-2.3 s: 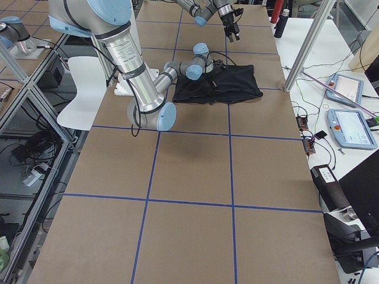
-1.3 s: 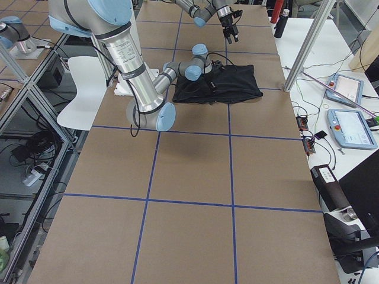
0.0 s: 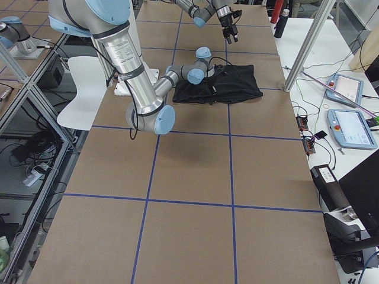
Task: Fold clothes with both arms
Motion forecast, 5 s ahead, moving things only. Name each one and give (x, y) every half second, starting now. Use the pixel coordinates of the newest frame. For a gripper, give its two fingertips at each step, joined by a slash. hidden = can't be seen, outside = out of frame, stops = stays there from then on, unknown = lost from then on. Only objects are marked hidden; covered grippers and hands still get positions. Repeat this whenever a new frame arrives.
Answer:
robot's left gripper: (230, 44)/(236, 42) (230, 44)/(236, 43) (230, 45)/(236, 43) (230, 45)/(236, 43) (230, 43)/(234, 41) (226, 40)/(229, 37) stops
robot's right gripper: (214, 95)/(214, 95) (210, 98)/(210, 98) (208, 99)/(208, 99) (212, 93)/(215, 99) (218, 83)/(223, 92) (224, 85)/(229, 93) (226, 91)/(232, 98) (228, 94)/(234, 102) stops

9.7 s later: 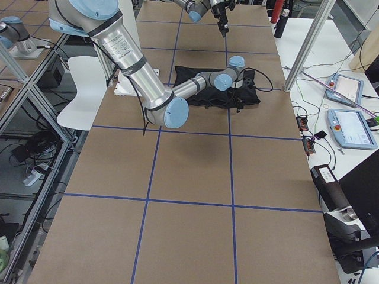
robot's left gripper: (225, 37)/(227, 33) (225, 37)/(227, 33) (224, 37)/(227, 33) (224, 37)/(227, 33) (225, 37)/(227, 33) (225, 37)/(227, 32) (224, 37)/(227, 33) (223, 36)/(225, 32) (205, 41)/(208, 37) (185, 58)/(189, 53) (180, 64)/(184, 61)
robot's right gripper: (230, 104)/(238, 112) (234, 96)/(241, 105) (238, 90)/(245, 98) (240, 94)/(248, 102) (240, 98)/(248, 105) (240, 102)/(247, 110) (242, 103)/(250, 111) (239, 93)/(246, 102) (224, 88)/(230, 99) (210, 82)/(212, 95) (202, 83)/(202, 97)

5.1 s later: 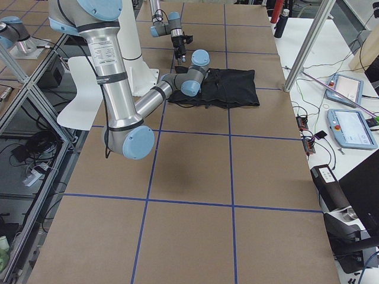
robot's left gripper: (180, 65)/(184, 62) (179, 67)/(183, 64) (176, 68)/(180, 66) (176, 69)/(179, 68) stops
robot's right gripper: (201, 83)/(201, 97) (200, 82)/(199, 95) (199, 81)/(198, 94) (199, 81)/(198, 94) (199, 81)/(198, 95) (199, 81)/(197, 95) (197, 81)/(195, 95) (191, 80)/(187, 92) (182, 85)/(177, 96) (175, 89)/(170, 99) (173, 90)/(168, 100)

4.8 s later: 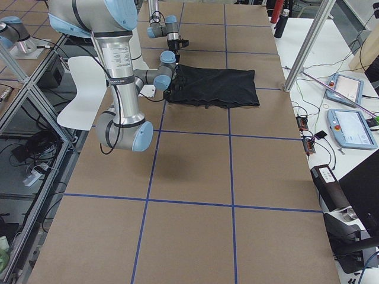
black garment: (214, 87) (214, 87) (214, 87) (214, 87) (214, 87) (214, 87) (214, 87) (214, 87) (214, 86) (210, 86) (206, 85)
robot's left gripper: (177, 70)/(177, 70) (177, 70)/(177, 70) (177, 70)/(177, 70) (177, 70)/(177, 70) (177, 70)/(177, 70) (177, 70)/(177, 70) (177, 70)/(177, 70) (177, 70)/(177, 70) (177, 70)/(177, 70) (177, 66)/(177, 66) (172, 62)/(172, 62)
robot's right gripper: (173, 90)/(168, 100) (174, 90)/(169, 100) (176, 90)/(171, 100) (176, 91)/(171, 101) (175, 92)/(170, 101) (175, 92)/(170, 101) (174, 93)/(170, 102) (174, 93)/(170, 100) (173, 94)/(173, 95) (174, 93)/(173, 93) (166, 90)/(166, 91)

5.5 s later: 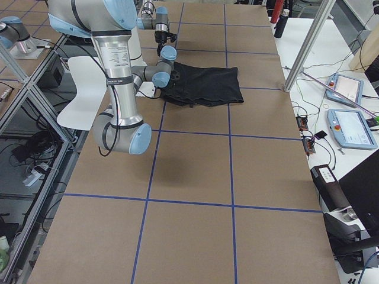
black garment: (201, 85) (204, 84) (206, 83) (208, 82) (211, 82) (212, 83) stops
robot's left gripper: (161, 63)/(161, 63) (162, 51)/(162, 51) (180, 51)/(180, 51) (209, 51)/(209, 51) (221, 57)/(221, 57) (223, 61)/(223, 61) (224, 61)/(224, 61) (225, 62)/(225, 62) (226, 59)/(231, 58) (227, 55)/(233, 54) (227, 43)/(231, 44)
robot's right gripper: (158, 87)/(158, 87) (166, 84)/(166, 84) (183, 78)/(183, 78) (194, 77)/(194, 77) (212, 81)/(212, 82) (223, 81)/(223, 81) (226, 82)/(226, 83) (227, 84)/(226, 86) (230, 79)/(224, 89) (231, 77)/(225, 88) (235, 82)/(230, 93)

